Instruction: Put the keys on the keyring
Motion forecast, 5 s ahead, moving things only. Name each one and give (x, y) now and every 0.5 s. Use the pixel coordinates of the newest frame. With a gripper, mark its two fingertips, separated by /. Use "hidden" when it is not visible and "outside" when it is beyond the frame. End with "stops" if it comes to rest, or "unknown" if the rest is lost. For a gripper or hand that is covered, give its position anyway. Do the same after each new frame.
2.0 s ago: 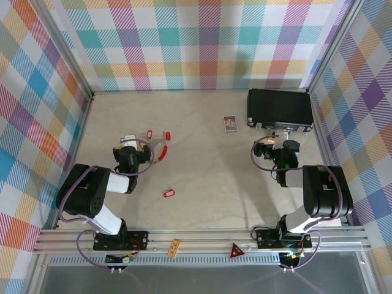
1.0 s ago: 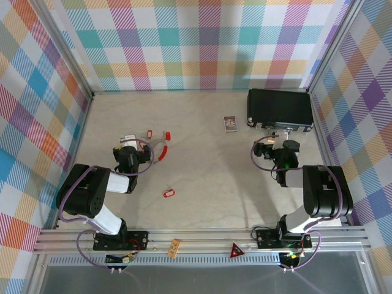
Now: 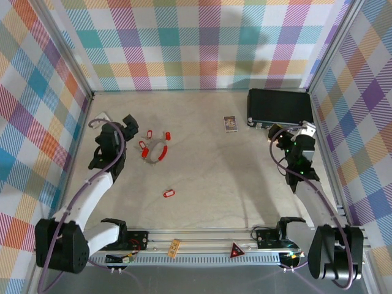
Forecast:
large metal keyring with red grip: (155, 150) (155, 150) (155, 150) (155, 150) (155, 150) (154, 149) (154, 144) (164, 145) (165, 148) (166, 146) (168, 145)
robot's left gripper: (107, 131)/(126, 118) (132, 148)/(149, 138) (144, 158)/(159, 153) (145, 154)/(153, 152) (141, 158)/(145, 157) (143, 160)/(144, 159) (146, 151)/(146, 151) (157, 150)/(157, 150) (156, 157)/(156, 157) (153, 153)/(160, 151) (156, 153)/(164, 152)
robot's right gripper: (277, 125)/(296, 134) (260, 125)/(276, 133) (229, 141)/(245, 142) (222, 151)/(238, 151) (221, 151)/(238, 151) (221, 151)/(238, 151) (221, 151)/(237, 152) (220, 152)/(237, 152) (220, 152)/(237, 152) (219, 154)/(235, 154) (218, 155)/(234, 155)

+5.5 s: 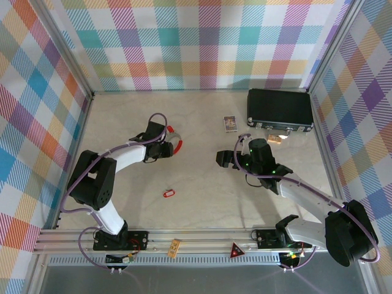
large metal keyring with red grip: (170, 143) (170, 143) (170, 145) (170, 145) (170, 145) (171, 143) (182, 149) (195, 153) (210, 152) (205, 144) (209, 149)
robot's left gripper: (162, 152)/(170, 151) (162, 150)/(170, 150) (162, 154)/(170, 153) (161, 157)/(168, 157) (163, 158)/(163, 158) (167, 154)/(167, 154) (178, 144)/(178, 144) (191, 139)/(191, 139) (207, 135)/(208, 135) (207, 128)/(207, 129) (209, 130)/(209, 130)
robot's right gripper: (218, 155)/(234, 155) (217, 156)/(234, 156) (217, 156)/(234, 156) (217, 156)/(234, 156) (217, 156)/(234, 155) (219, 153)/(237, 152) (228, 151)/(246, 151) (224, 154)/(240, 150) (222, 143)/(233, 139) (219, 142)/(226, 138) (222, 136)/(229, 132)

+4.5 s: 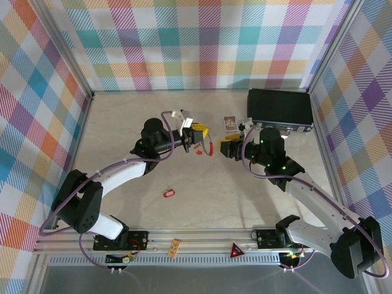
large metal keyring with red grip: (205, 144) (209, 149) (213, 152) (199, 143) (202, 148) (203, 154) (203, 155) (202, 155) (203, 157) (202, 154) (202, 153)
robot's left gripper: (207, 128)/(207, 129) (209, 130)/(209, 130) (209, 130)/(209, 130) (198, 129)/(199, 129) (197, 133)/(197, 133) (201, 134)/(201, 134) (203, 137)/(203, 138) (201, 136)/(201, 136) (202, 136)/(202, 136) (202, 136)/(202, 136) (199, 123)/(202, 129)
robot's right gripper: (219, 142)/(226, 138) (222, 136)/(230, 132) (218, 141)/(223, 135) (225, 136)/(235, 130) (229, 135)/(242, 129) (228, 138)/(240, 132) (219, 141)/(224, 135) (207, 143)/(209, 137) (205, 141)/(206, 137) (204, 140)/(204, 139) (204, 136)/(204, 136)

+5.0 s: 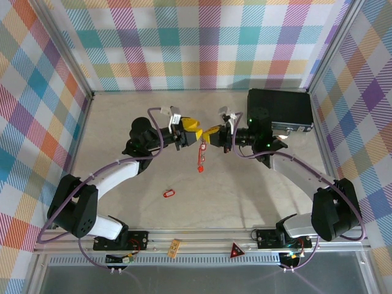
large metal keyring with red grip: (202, 153) (202, 148) (202, 144) (204, 145) (205, 146) (204, 145) (203, 145) (202, 148) (201, 148) (190, 140) (178, 137)
robot's left gripper: (199, 123)/(202, 130) (193, 118)/(195, 123) (198, 117)/(199, 121) (200, 120)/(201, 123) (203, 123)/(203, 125) (203, 125)/(203, 125) (202, 127)/(202, 127) (202, 130)/(202, 131) (200, 130)/(200, 130) (186, 124)/(186, 124) (169, 126)/(169, 126)
robot's right gripper: (204, 136)/(204, 136) (207, 125)/(207, 125) (206, 125)/(206, 125) (206, 126)/(206, 126) (206, 126)/(206, 126) (206, 127)/(206, 126) (214, 131)/(219, 122) (215, 136)/(225, 126) (215, 137)/(227, 126) (200, 160)/(212, 148) (178, 190)/(183, 184)

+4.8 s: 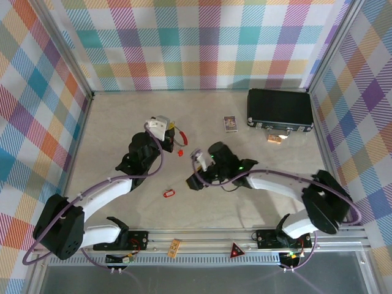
key with red tag: (169, 193) (169, 193) (169, 193) hidden hidden (210, 172) hidden hidden hidden hidden (225, 176)
robot's right gripper: (186, 182)/(193, 175) (173, 192)/(176, 188) (171, 191)/(173, 189) (171, 190)/(171, 190) (185, 177)/(185, 177) (207, 167)/(207, 167) (220, 162)/(220, 162) (230, 159)/(230, 159) (231, 161)/(231, 161) (228, 162)/(228, 162) (222, 169)/(222, 169)

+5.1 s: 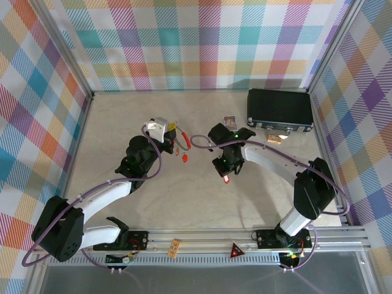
large metal keyring with red grip: (181, 138) (175, 137) (172, 135) (171, 135) (171, 135) (170, 135) (170, 136) (173, 137) (176, 138) stops
key with red tag: (225, 178) (217, 169) (217, 171) (220, 176) (223, 181) (225, 183) stops
robot's left gripper: (174, 125)/(174, 125) (165, 123)/(165, 123) (162, 123)/(162, 123) (160, 123)/(160, 123) (160, 122)/(160, 123) (160, 122)/(160, 122) (160, 122)/(160, 122) (166, 125)/(166, 125) (169, 126)/(169, 126) stops
robot's right gripper: (223, 171)/(223, 170) (216, 165)/(216, 165) (214, 166)/(214, 166) (221, 178)/(222, 178) (226, 184)/(226, 184) (229, 185)/(229, 185) (222, 180)/(227, 177) (228, 185)/(234, 182) (230, 188)/(235, 186) (230, 190)/(235, 188) (229, 190)/(233, 189)

